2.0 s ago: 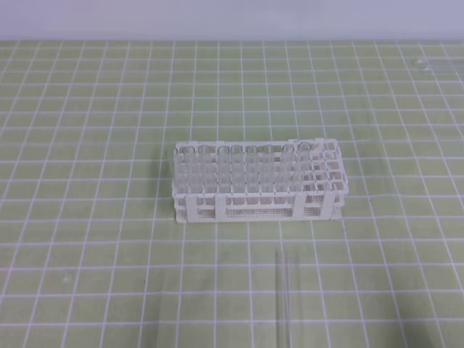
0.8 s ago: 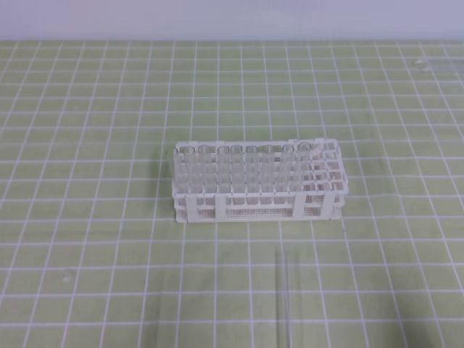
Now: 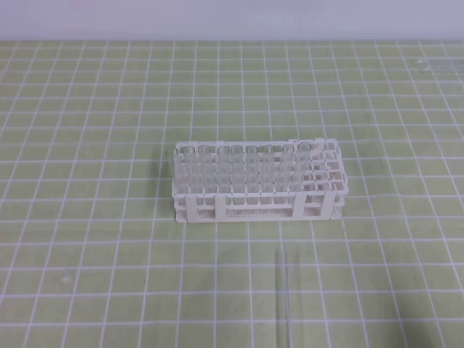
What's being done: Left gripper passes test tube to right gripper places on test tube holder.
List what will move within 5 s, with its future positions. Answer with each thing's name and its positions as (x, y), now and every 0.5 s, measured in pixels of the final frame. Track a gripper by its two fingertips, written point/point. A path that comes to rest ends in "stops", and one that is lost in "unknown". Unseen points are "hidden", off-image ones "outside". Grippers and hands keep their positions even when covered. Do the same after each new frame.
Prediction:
left gripper: outside outside (62, 274)/(65, 290) (159, 306)/(140, 325) (221, 321)/(190, 333) (260, 325)/(223, 325) (299, 328)/(257, 316) (306, 342)/(263, 333) (306, 347)/(266, 343) (295, 335)/(267, 332) (281, 302)/(268, 299)

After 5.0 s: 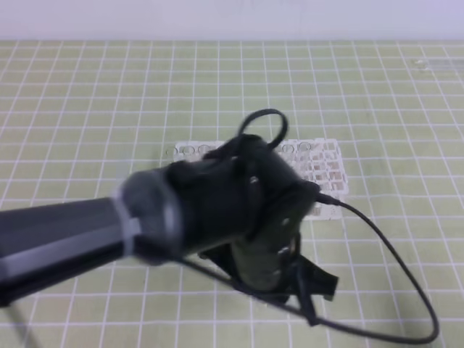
clear glass test tube: hidden (254, 215) (228, 268) (249, 269) (250, 266) (275, 281) (332, 315) (381, 312) (401, 310) (406, 310) (420, 319)
left gripper: (281, 302)/(268, 299) (215, 258)/(228, 272) (199, 283)/(211, 302) (220, 286)/(231, 307) (221, 286)/(234, 306) (245, 306)/(257, 322) (299, 341)/(306, 347) (339, 346)/(345, 347) (366, 337)/(372, 347) (376, 336)/(381, 347) (392, 347)/(397, 347)
right gripper: outside outside outside outside outside outside outside (410, 277)/(429, 243) (406, 290)/(423, 251) (403, 294)/(417, 262) (407, 286)/(420, 262)

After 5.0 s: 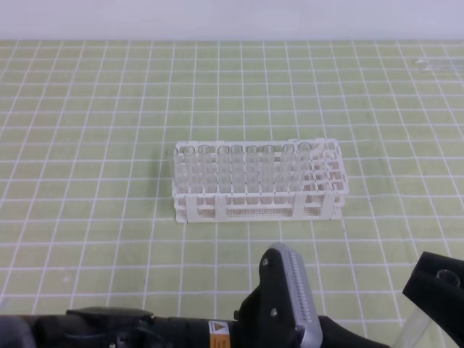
clear glass test tube: (420, 319) (419, 320) (420, 310) (422, 286) (421, 291) (420, 297) (421, 298) (423, 294) (430, 277) (444, 251) (417, 188)
left gripper: (392, 347)/(397, 347) (389, 345)/(396, 347) (399, 334)/(406, 347) (403, 320)/(414, 343) (400, 325)/(411, 346) (398, 330)/(406, 347) (399, 335)/(406, 347) (382, 320)/(394, 338) (341, 278)/(362, 314) (200, 277)/(210, 300) (125, 278)/(132, 296)
right gripper: (407, 286)/(420, 262) (407, 287)/(419, 264) (405, 290)/(418, 264) (400, 298)/(416, 265) (404, 288)/(421, 258) (409, 280)/(423, 255) (411, 277)/(424, 254) (416, 269)/(430, 246) (430, 244)/(446, 225) (441, 216)/(458, 202) (405, 159)/(422, 144)

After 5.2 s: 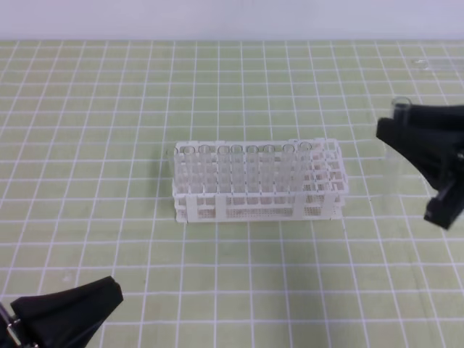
clear glass test tube: (395, 154) (362, 140) (349, 128) (343, 109) (340, 104) (345, 108) (344, 110) (330, 122) (313, 139) (316, 145) (318, 145)
right gripper: (378, 128)/(395, 111) (344, 112)/(359, 97) (328, 99)/(342, 83) (320, 82)/(333, 64) (318, 76)/(332, 60) (327, 74)/(344, 62) (335, 70)/(354, 63) (322, 85)/(340, 79) (303, 106)/(319, 99) (307, 112)/(323, 105) (309, 111)/(325, 105)

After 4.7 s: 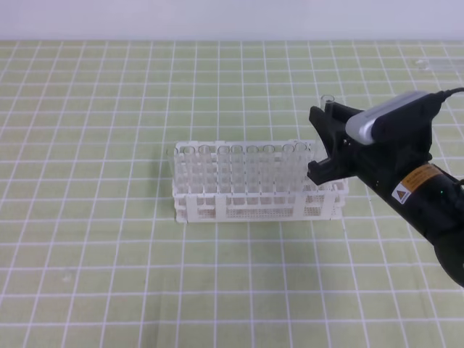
clear glass test tube: (320, 146) (318, 144) (313, 157) (313, 161) (313, 173) (313, 178) stops
right gripper: (312, 112)/(328, 106) (307, 111)/(323, 104) (302, 127)/(317, 119) (299, 130)/(318, 120) (304, 109)/(332, 95) (373, 75)/(393, 60) outside outside outside outside outside

